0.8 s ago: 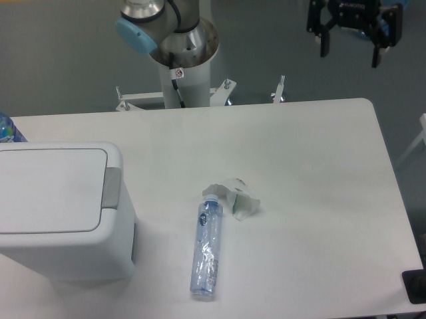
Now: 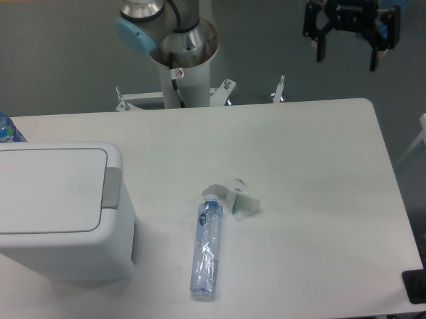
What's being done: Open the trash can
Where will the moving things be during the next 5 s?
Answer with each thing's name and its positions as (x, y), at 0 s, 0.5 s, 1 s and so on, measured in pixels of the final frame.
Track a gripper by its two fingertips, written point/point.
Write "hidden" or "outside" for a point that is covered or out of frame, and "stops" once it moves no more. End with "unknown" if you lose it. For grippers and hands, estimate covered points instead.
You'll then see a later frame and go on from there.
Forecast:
gripper: (374, 67)/(325, 58) (360, 82)/(307, 77) (328, 106)/(275, 104) (278, 136)/(224, 137) (229, 164)/(174, 165) (192, 184)/(138, 184) (175, 187)/(122, 187) (171, 187)/(119, 188) (169, 188)/(117, 189) stops

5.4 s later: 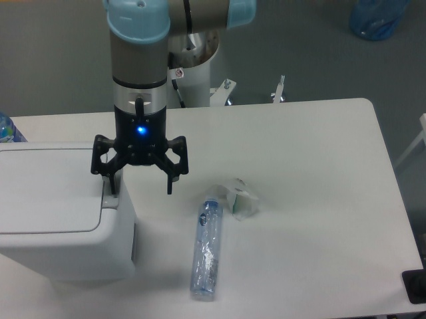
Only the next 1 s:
white trash can lid: (51, 191) (48, 188) (40, 183)

